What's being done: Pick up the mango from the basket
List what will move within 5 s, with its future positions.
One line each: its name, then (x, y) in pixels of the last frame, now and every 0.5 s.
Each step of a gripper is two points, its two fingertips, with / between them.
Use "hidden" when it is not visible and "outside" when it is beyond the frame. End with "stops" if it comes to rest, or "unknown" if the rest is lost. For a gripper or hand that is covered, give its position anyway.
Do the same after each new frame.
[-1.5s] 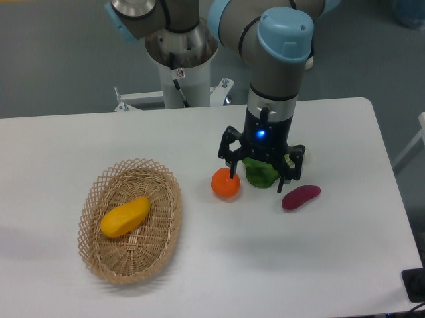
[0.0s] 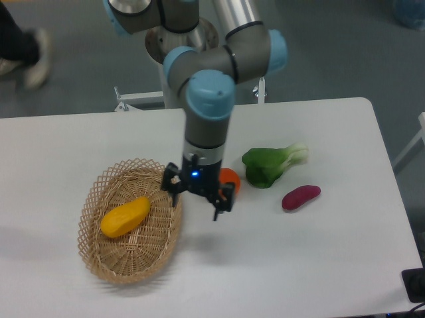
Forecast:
yellow mango: (125, 217) (125, 217) (125, 217) (125, 217) (125, 219) (141, 222) (163, 224) (207, 220) (267, 199) (293, 186) (297, 184)
gripper: (214, 218)/(176, 205) (164, 221)/(134, 200) (146, 225)/(121, 202) (140, 223)/(116, 200) (138, 226)/(119, 208) (134, 223)/(123, 212) (145, 222)/(132, 212) (222, 220)/(205, 212) (289, 195)/(270, 187) (313, 178)/(293, 171) (314, 176)/(294, 170)

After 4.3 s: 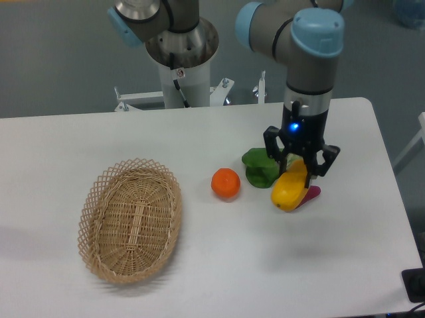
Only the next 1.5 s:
yellow mango: (291, 186) (295, 185) (300, 184) (302, 183)
gripper: (306, 183)/(287, 176) (314, 176)/(295, 169) (315, 177)/(295, 172) (315, 180)/(295, 175)

